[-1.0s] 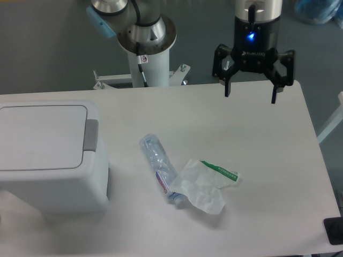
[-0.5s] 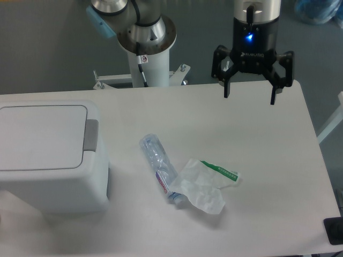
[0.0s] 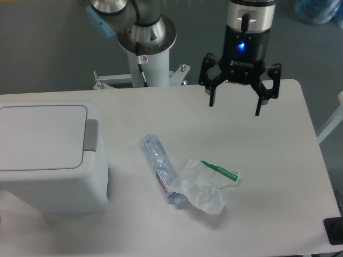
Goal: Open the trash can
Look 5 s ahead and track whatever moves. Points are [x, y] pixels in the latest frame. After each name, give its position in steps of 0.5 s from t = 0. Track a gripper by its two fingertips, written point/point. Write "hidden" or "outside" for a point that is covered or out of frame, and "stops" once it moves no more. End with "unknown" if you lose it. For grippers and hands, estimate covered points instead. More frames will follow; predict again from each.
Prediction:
gripper: [255, 114]/[212, 105] [224, 127]/[182, 120] [180, 136]/[139, 132] [149, 136]/[109, 129] [140, 141]/[100, 134] [138, 143]/[98, 135] [137, 144]/[98, 136] stops

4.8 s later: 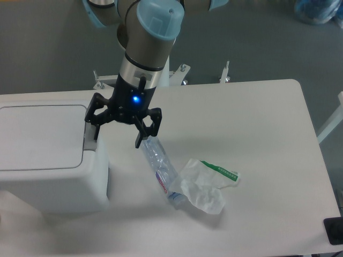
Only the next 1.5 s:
white trash can lid: [42, 138] [42, 138] [42, 138] [12, 126]

